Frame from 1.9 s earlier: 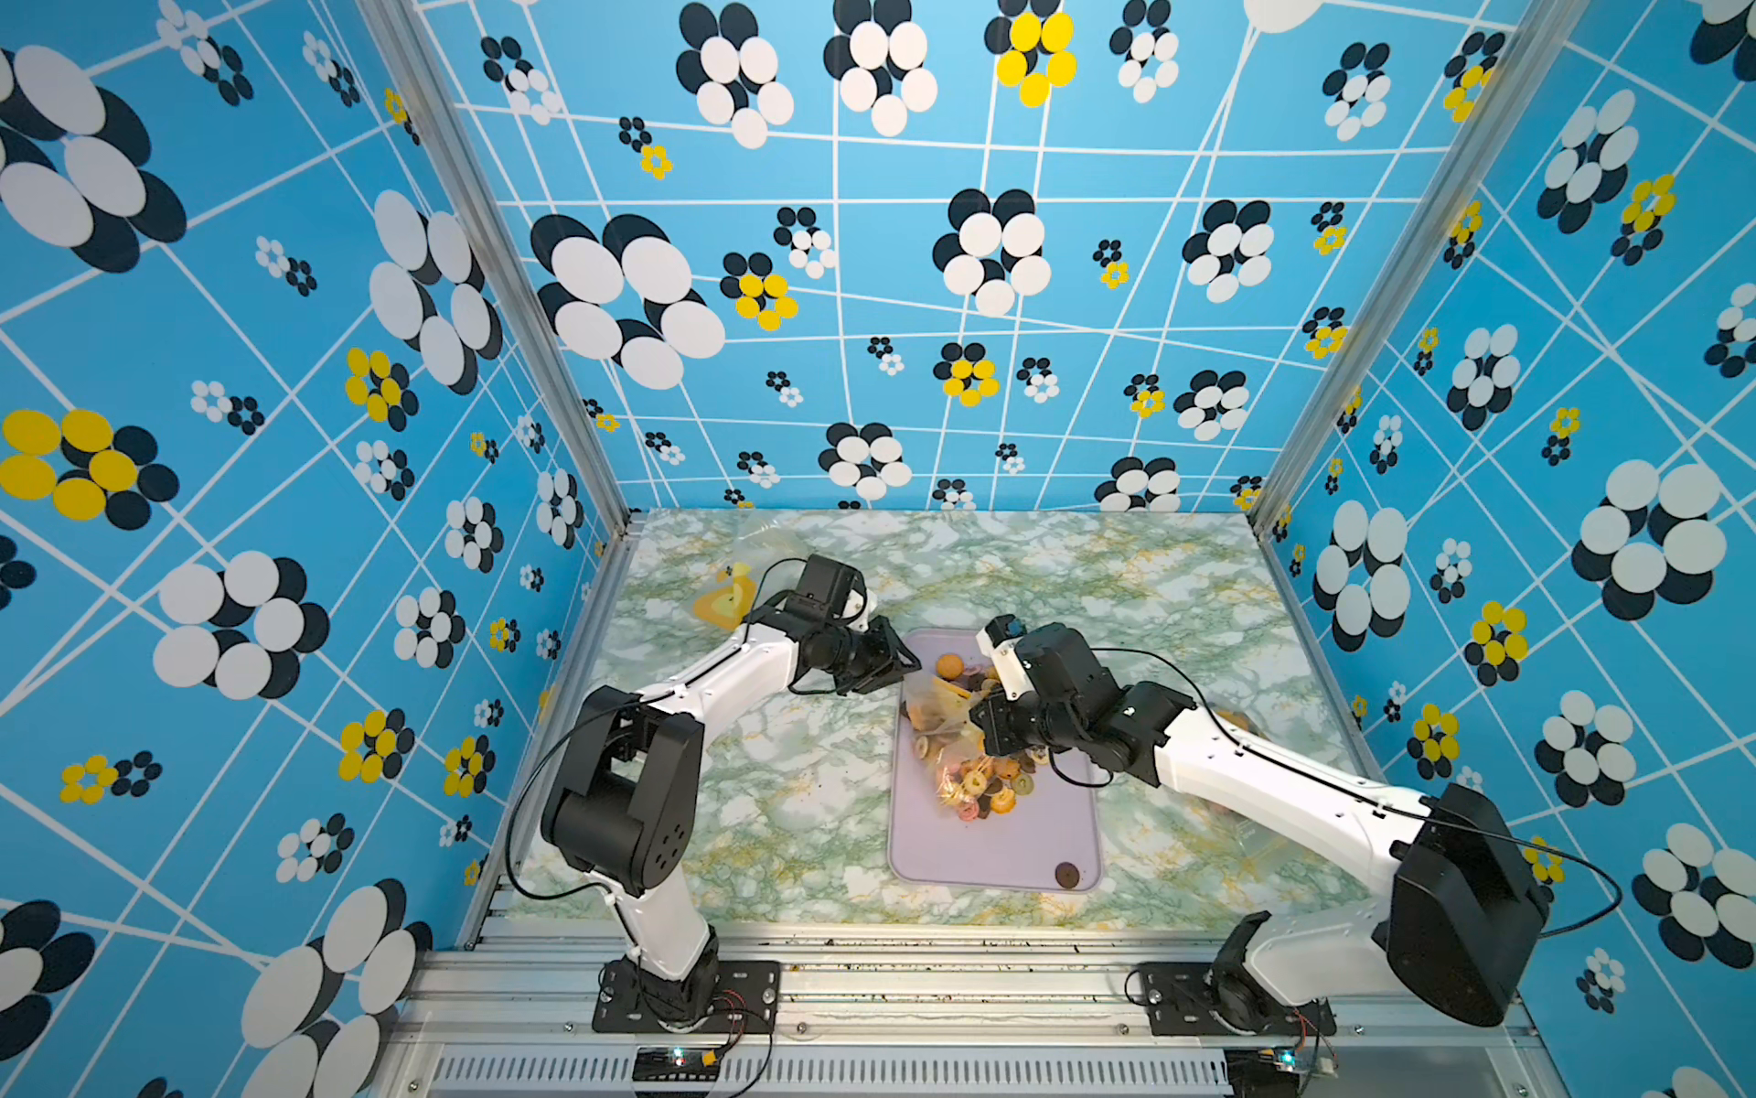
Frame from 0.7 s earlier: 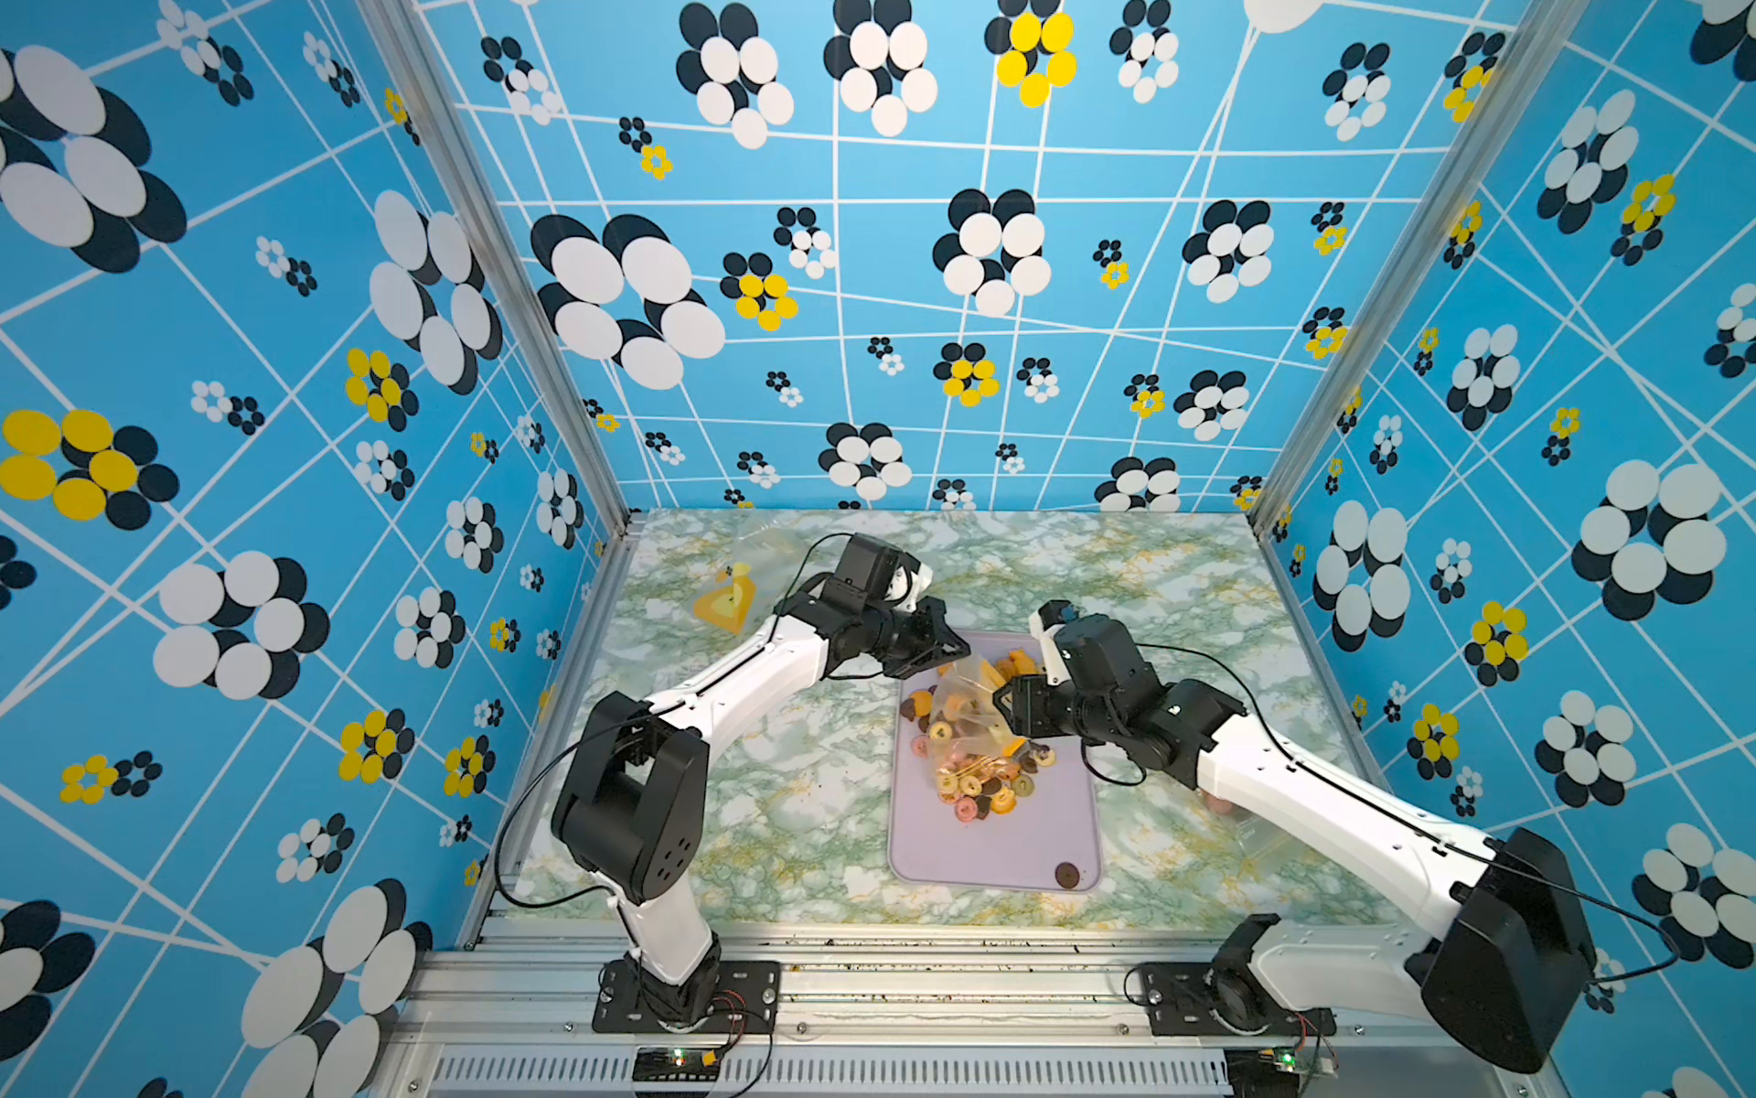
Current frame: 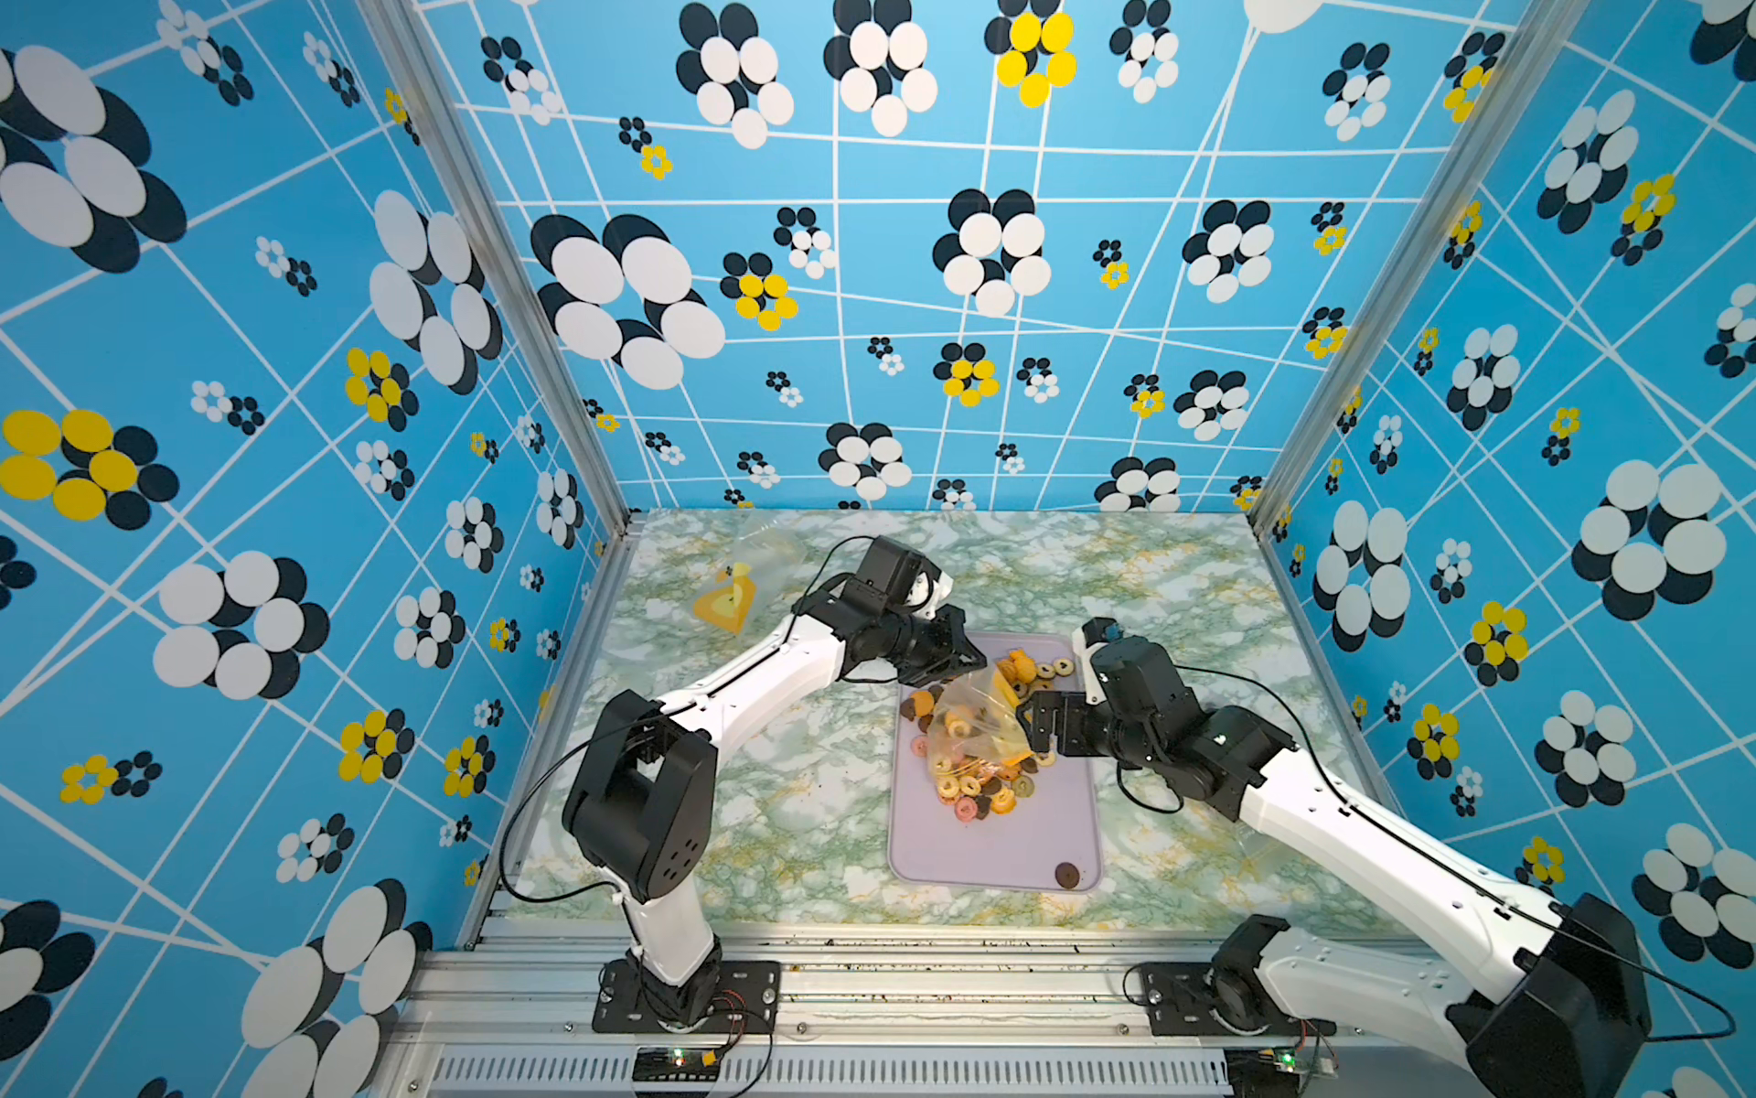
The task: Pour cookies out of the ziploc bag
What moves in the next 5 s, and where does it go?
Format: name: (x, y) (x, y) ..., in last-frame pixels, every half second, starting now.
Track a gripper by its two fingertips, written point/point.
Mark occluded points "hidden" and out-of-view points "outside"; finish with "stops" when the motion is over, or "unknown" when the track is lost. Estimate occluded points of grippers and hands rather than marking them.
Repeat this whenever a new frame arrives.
robot's left gripper: (985, 663)/(986, 663) (984, 662)/(985, 661) (984, 660)/(985, 659) (985, 662)/(986, 662) (989, 657)/(990, 656) (1002, 674)/(1003, 674) (1010, 705)/(1011, 705) (1014, 705)/(1015, 705) (1007, 681)/(1008, 681) stops
robot's right gripper: (1020, 712)/(1085, 714) (1025, 708)/(1090, 712) (1024, 708)/(1089, 713) (1024, 708)/(1089, 714) (1023, 707)/(1088, 713) (1027, 708)/(1091, 714) (1042, 716)/(1107, 724) stops

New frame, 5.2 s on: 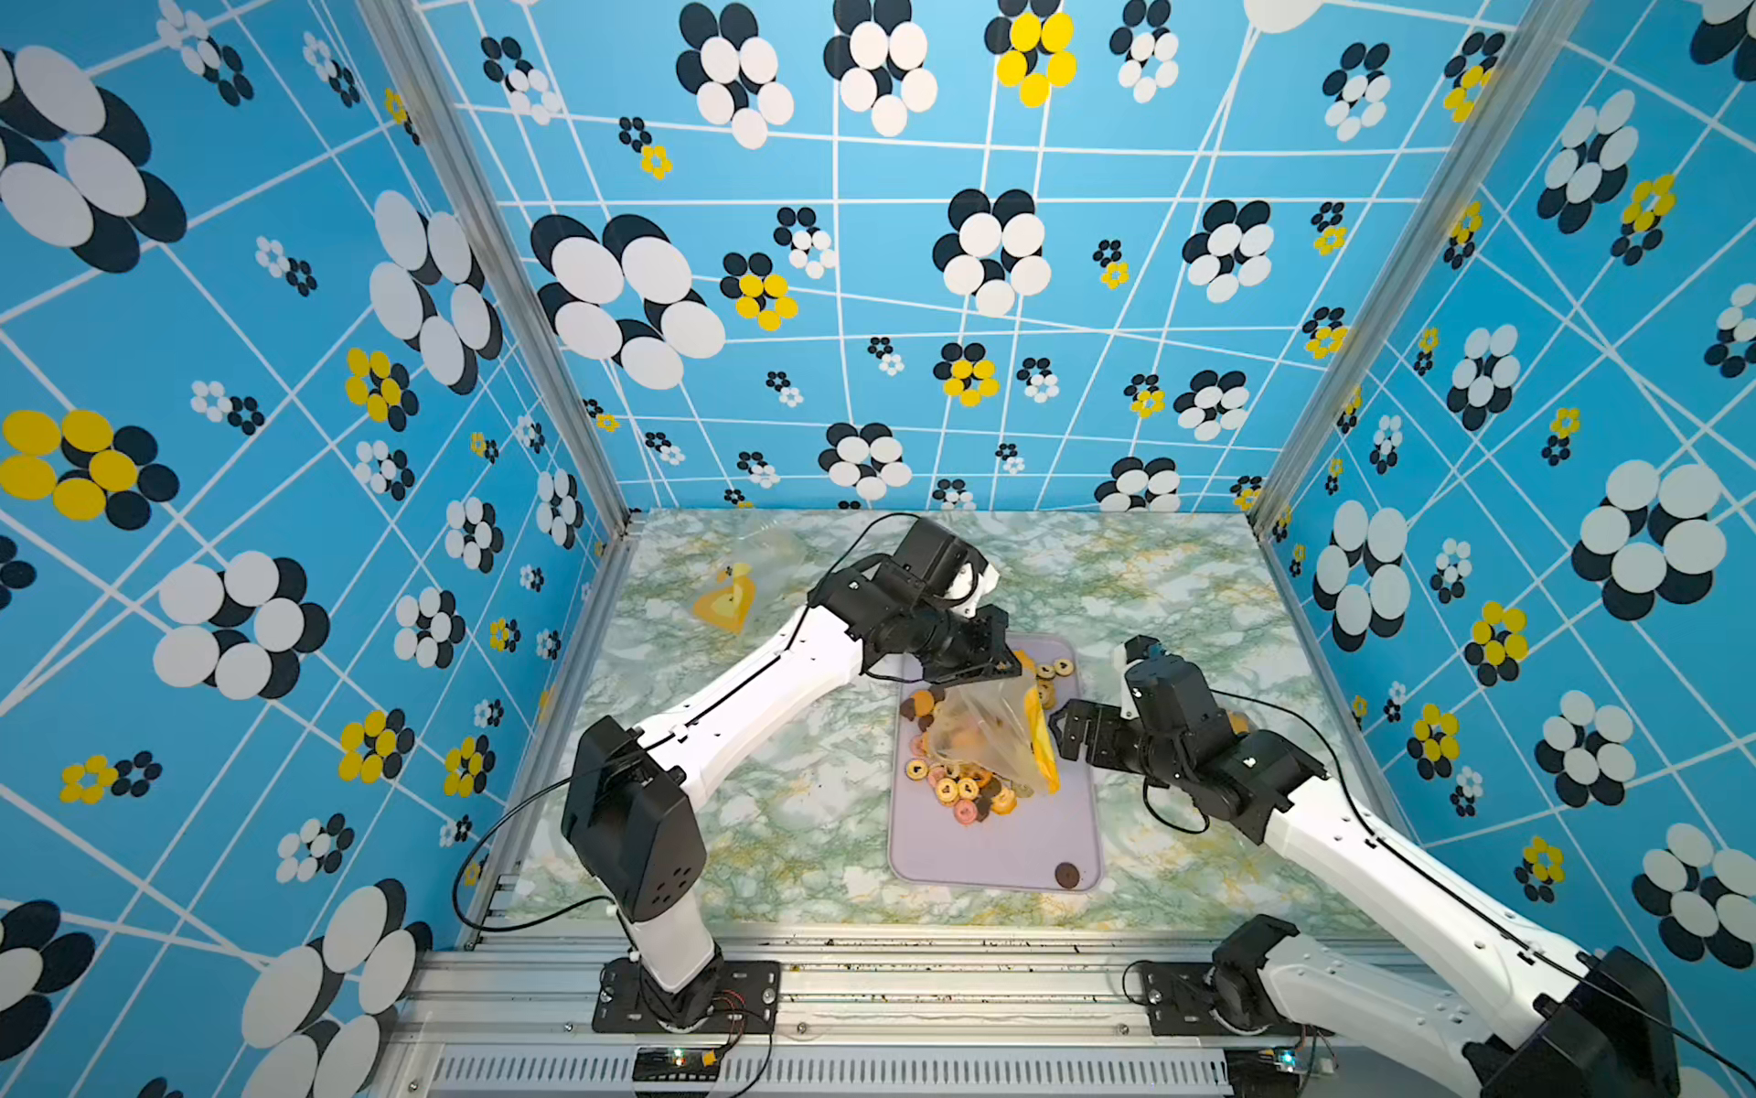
clear ziploc bag with yellow zip: (993, 730) (999, 730) (1002, 725) (1005, 720) (1007, 716) (985, 733) (1015, 697) (979, 714) (974, 703) (800, 673) (717, 698)
robot's left gripper: (1020, 670)/(1021, 670) (1022, 668)/(1023, 667) (1015, 685)/(1016, 684) (1019, 671)/(1020, 671) (1025, 652)/(1026, 652) (1011, 682)/(1012, 682) (1021, 627)/(1022, 627) (1001, 664)/(1002, 664) (990, 643)/(991, 642) (789, 575)/(790, 574) (679, 656)/(679, 654)

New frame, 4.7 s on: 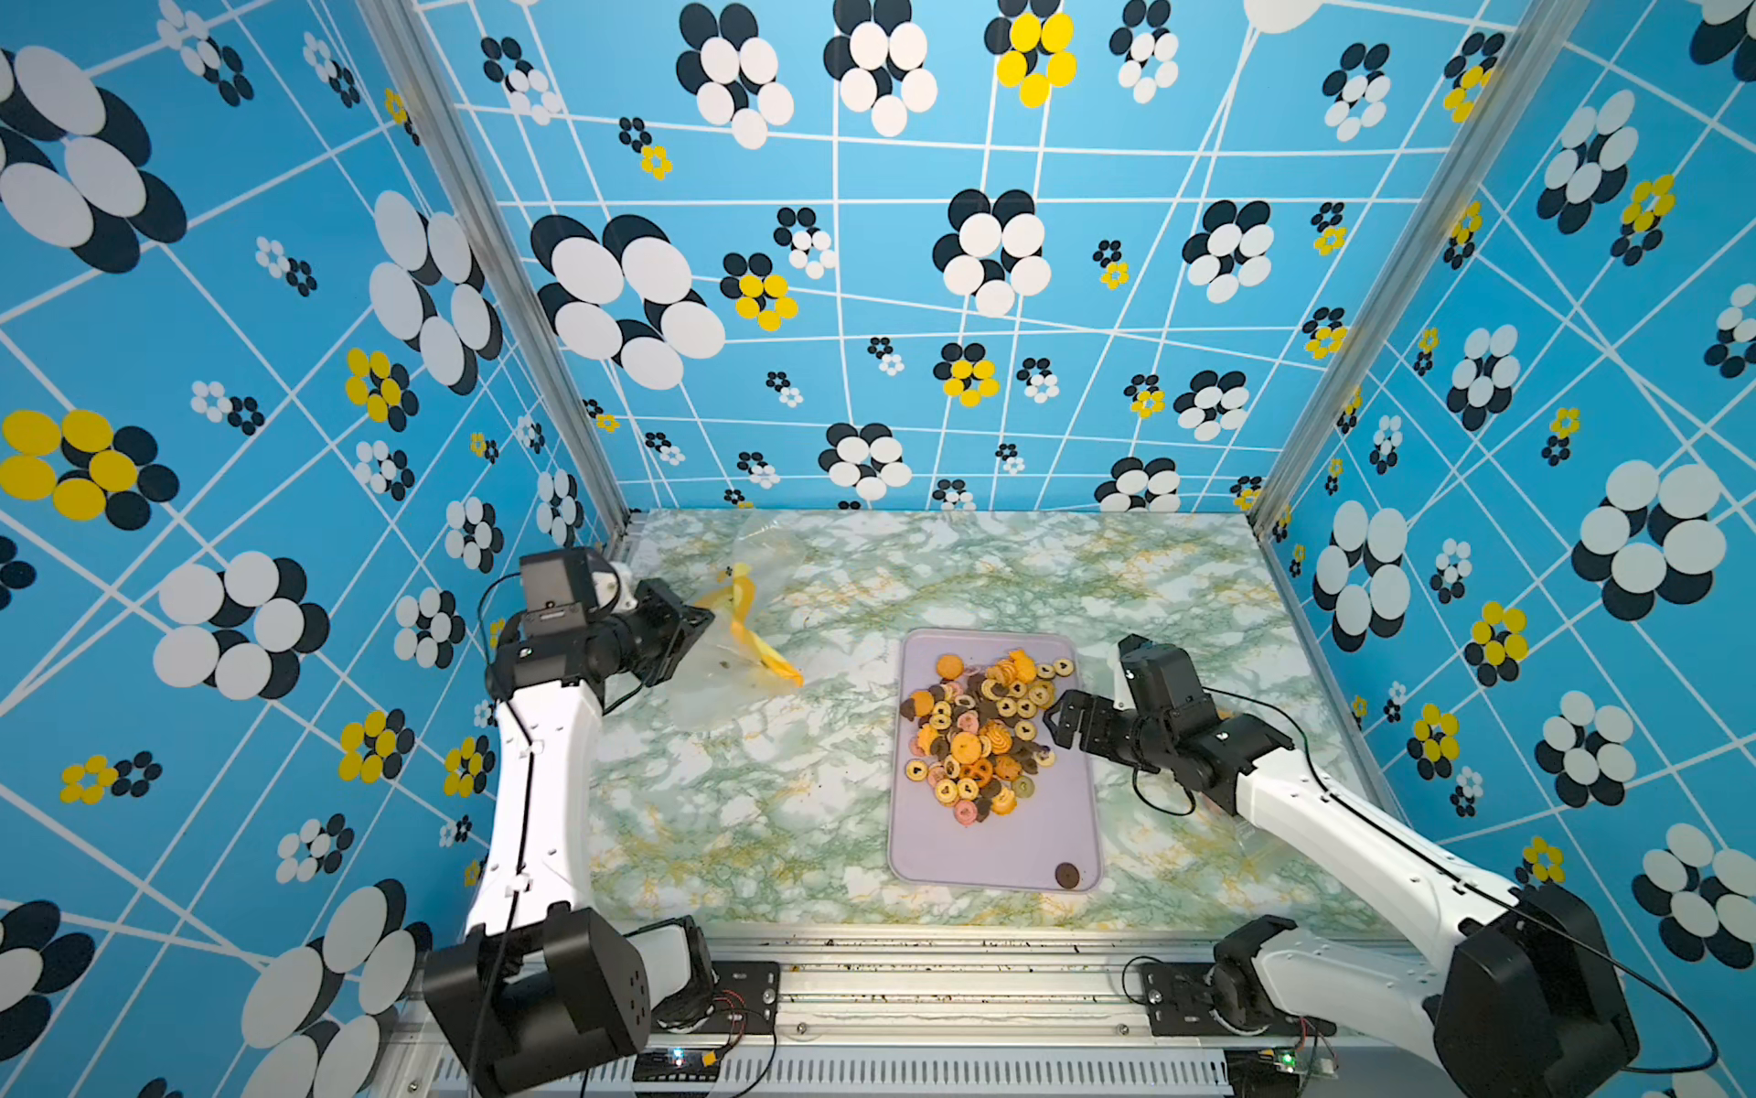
clear ziploc bag with yellow zip: (730, 662) (708, 722) (698, 679) (689, 637) stops
clear ziploc bag of cookies: (1221, 763) (1221, 763) (1221, 763) (1221, 763) (1218, 762) (1216, 760) (1205, 744) (1195, 728) stops
robot's left gripper: (711, 615)/(712, 614) (672, 666)/(673, 665) (651, 665)/(671, 603) (700, 599)/(745, 551) (870, 629)/(927, 611) (873, 633)/(927, 613) (871, 624)/(922, 603) (888, 637)/(941, 617) stops
robot's right gripper: (1047, 716)/(1106, 734) (1045, 700)/(1103, 719) (1073, 685)/(1130, 708) (1155, 705)/(1220, 744) (1212, 761)/(1272, 823) (1192, 747)/(1242, 805) (1127, 675)/(1167, 718) (1164, 704)/(1220, 743) (1126, 772)/(1196, 774) (1143, 769)/(1172, 764) (1121, 724)/(1122, 724)

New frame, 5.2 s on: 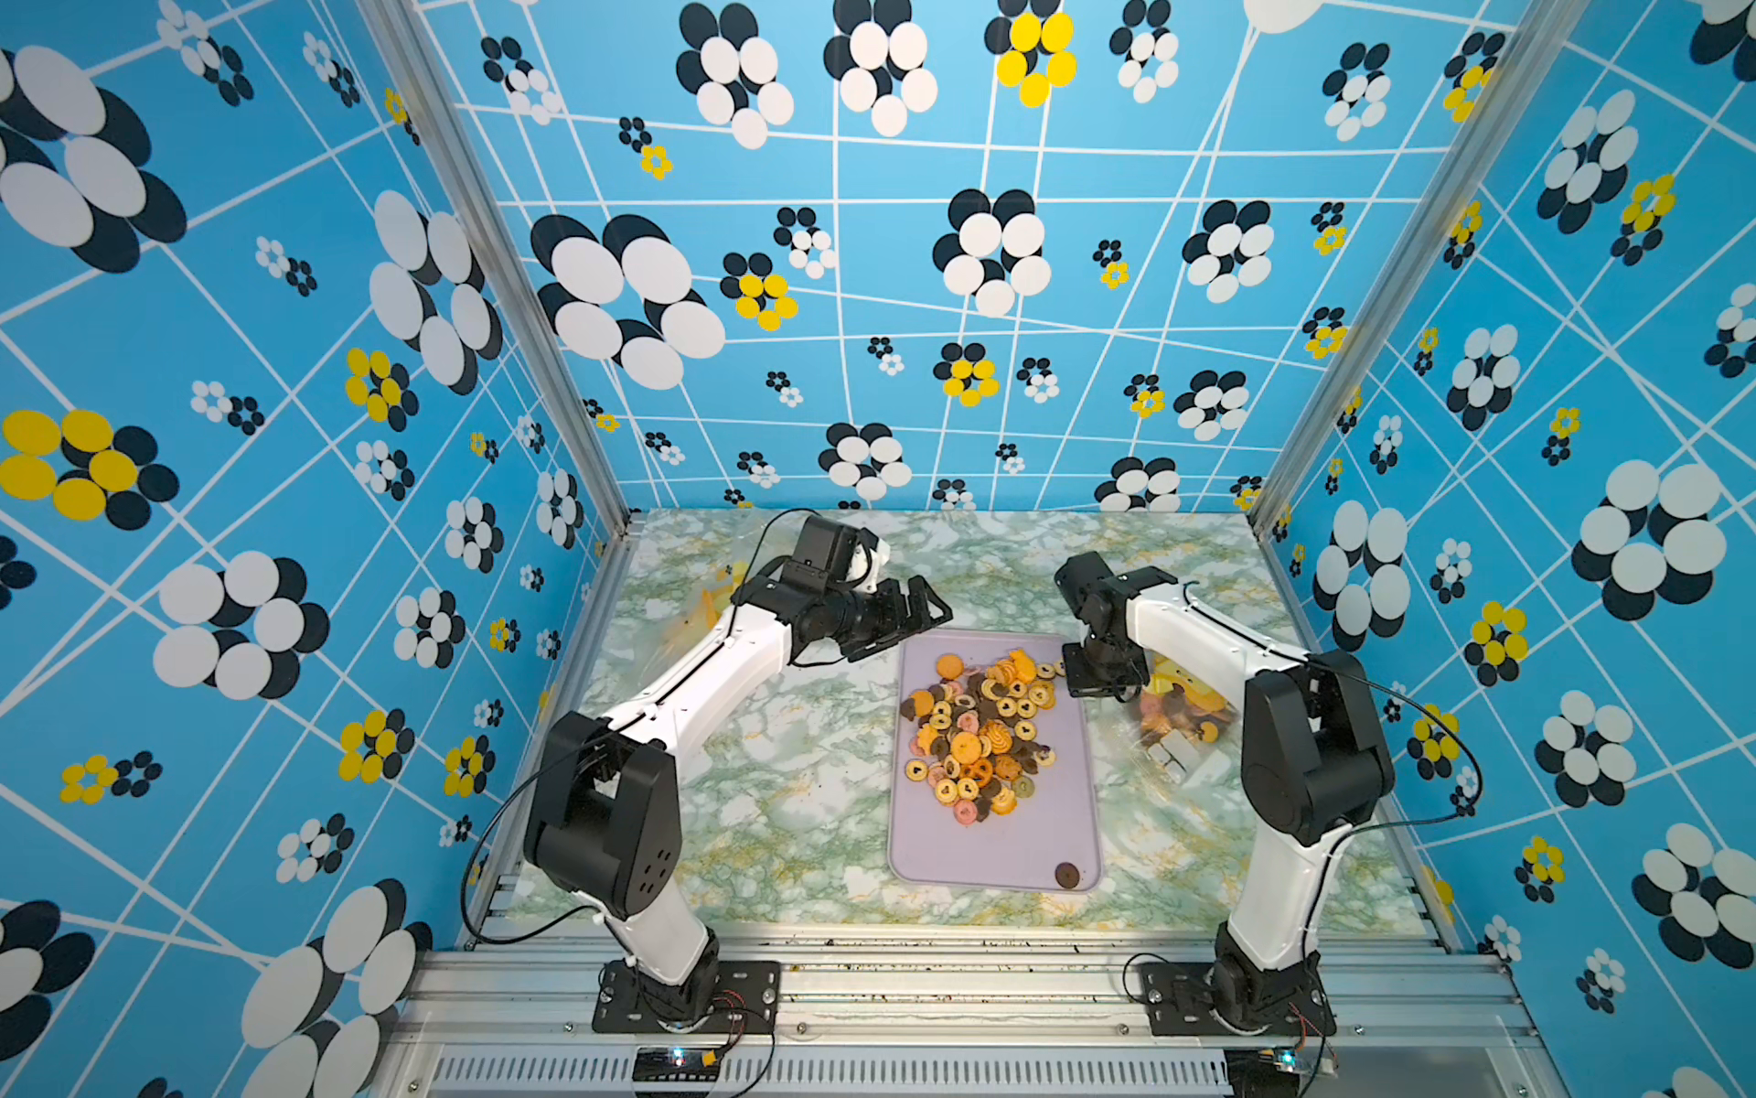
robot's left gripper: (900, 638)/(951, 615) (899, 639)/(950, 615) (900, 638)/(951, 614) (900, 638)/(951, 614) (900, 638)/(952, 614) (934, 661)/(987, 642) (997, 688)/(1044, 677) (1028, 701)/(1075, 693) (988, 677)/(1037, 664) stops
robot's right gripper: (1096, 693)/(1098, 693) (1079, 717)/(1118, 717) (1085, 738)/(1116, 737) (1095, 740)/(1112, 739) (1105, 738)/(1111, 738) (1109, 734)/(1110, 734) (1099, 714)/(1100, 714) (1089, 704)/(1102, 709) (1072, 728)/(1102, 728) stops

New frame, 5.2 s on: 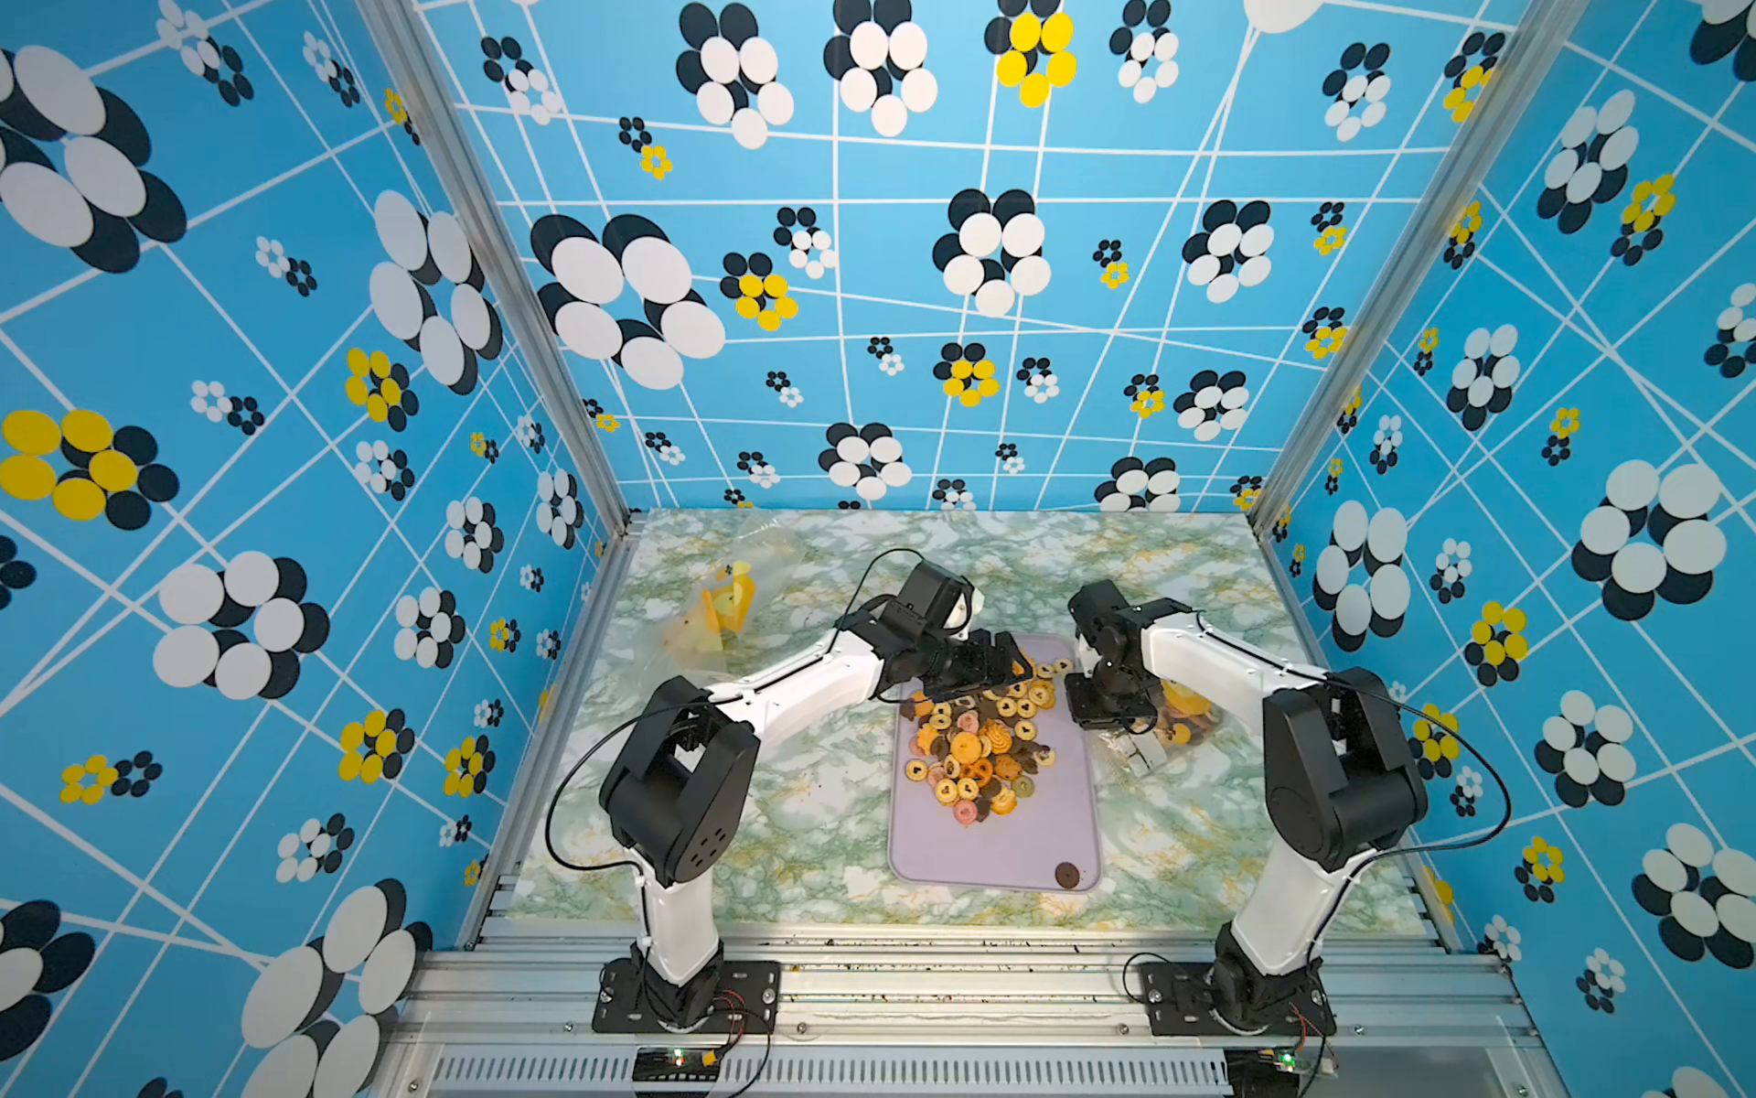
robot's left gripper: (983, 687)/(1032, 674) (985, 688)/(1033, 676) (998, 695)/(1045, 684) (1037, 704)/(1074, 699) (1050, 712)/(1083, 708) (1062, 706)/(1087, 703) (1074, 705)/(1087, 703) stops
robot's right gripper: (1085, 726)/(1098, 725) (1089, 727)/(1090, 727) (1093, 715)/(1094, 715) (1086, 709)/(1087, 709) (1085, 709)/(1086, 709) (1084, 712)/(1085, 712) (1086, 713)/(1087, 713) (1088, 713)/(1089, 714) (1101, 708)/(1101, 709) (1127, 673)/(1128, 674) (1151, 653)/(1151, 653)

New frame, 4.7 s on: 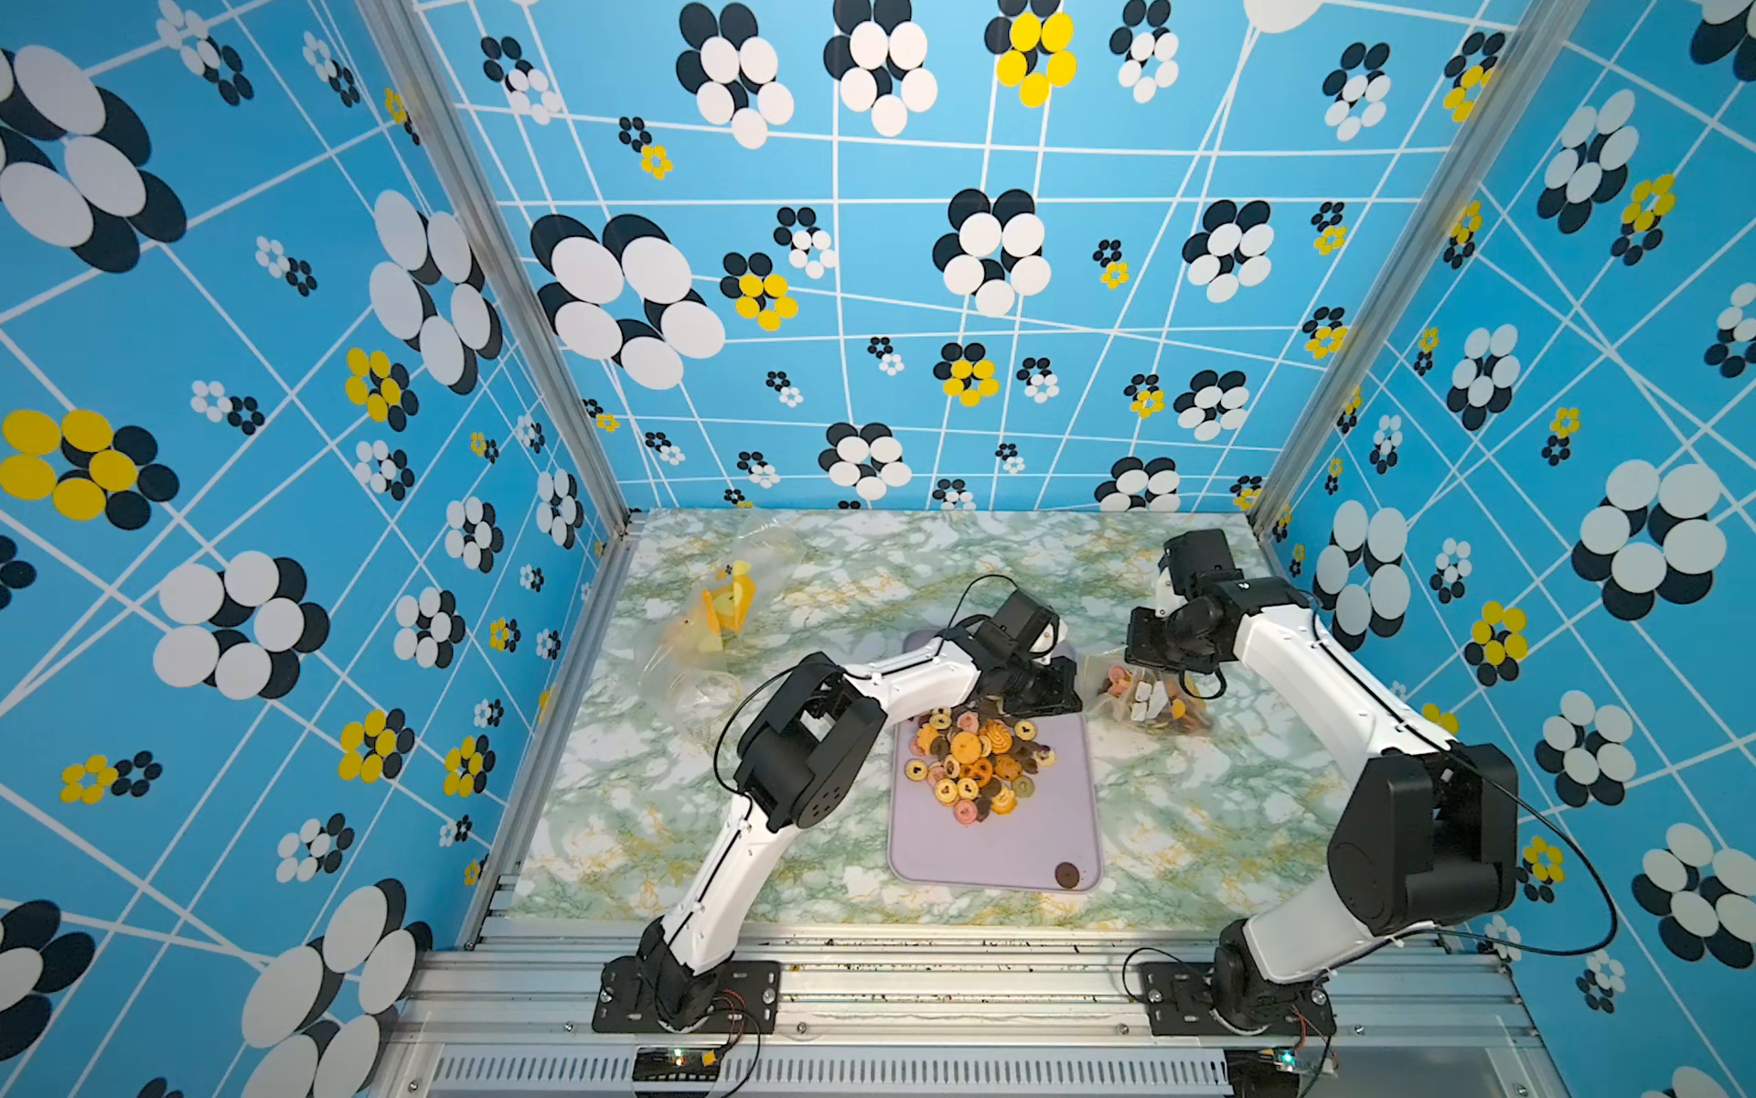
robot's left gripper: (1081, 707)/(1082, 707) (1078, 709)/(1080, 709) (1076, 713)/(1076, 713) (1071, 710)/(1072, 710) (1064, 708)/(1065, 707) (1048, 694)/(1096, 691) (1098, 720)/(1158, 734) (1117, 714)/(1161, 725) (1155, 723)/(1158, 724) (1170, 728)/(1172, 728) (1100, 692)/(1101, 691)
robot's right gripper: (1138, 654)/(1140, 655) (1149, 656)/(1170, 659) (1093, 680)/(1163, 682) (1120, 695)/(1193, 692) (1165, 655)/(1242, 656) (1143, 652)/(1217, 669) (1201, 677)/(1271, 719) (1212, 694)/(1281, 743) (1229, 701)/(1301, 750) (1233, 710)/(1307, 760) (1196, 719)/(1260, 767)

